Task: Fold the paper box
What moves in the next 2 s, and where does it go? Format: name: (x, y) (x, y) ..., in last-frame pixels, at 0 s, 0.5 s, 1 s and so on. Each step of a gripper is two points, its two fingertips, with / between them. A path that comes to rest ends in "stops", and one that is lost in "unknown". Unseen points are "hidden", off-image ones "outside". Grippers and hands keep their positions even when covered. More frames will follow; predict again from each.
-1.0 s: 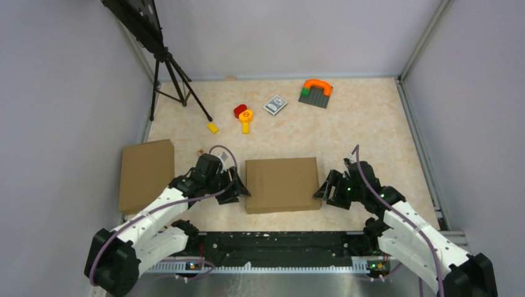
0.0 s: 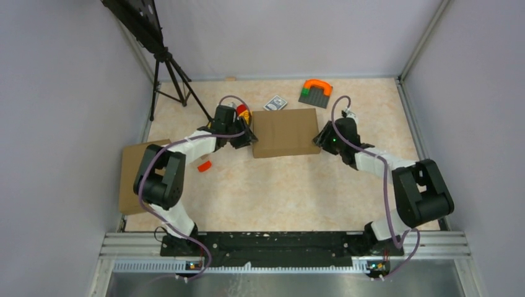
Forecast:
robot's left gripper: (251, 143)/(257, 139) (205, 131)/(226, 124) (177, 149)/(199, 141) (177, 147)/(198, 141) (175, 145)/(196, 140)
robot's right gripper: (314, 139)/(322, 144) (341, 125)/(361, 129) (363, 143)/(383, 149) (357, 146)/(376, 150) (352, 140)/(375, 142)

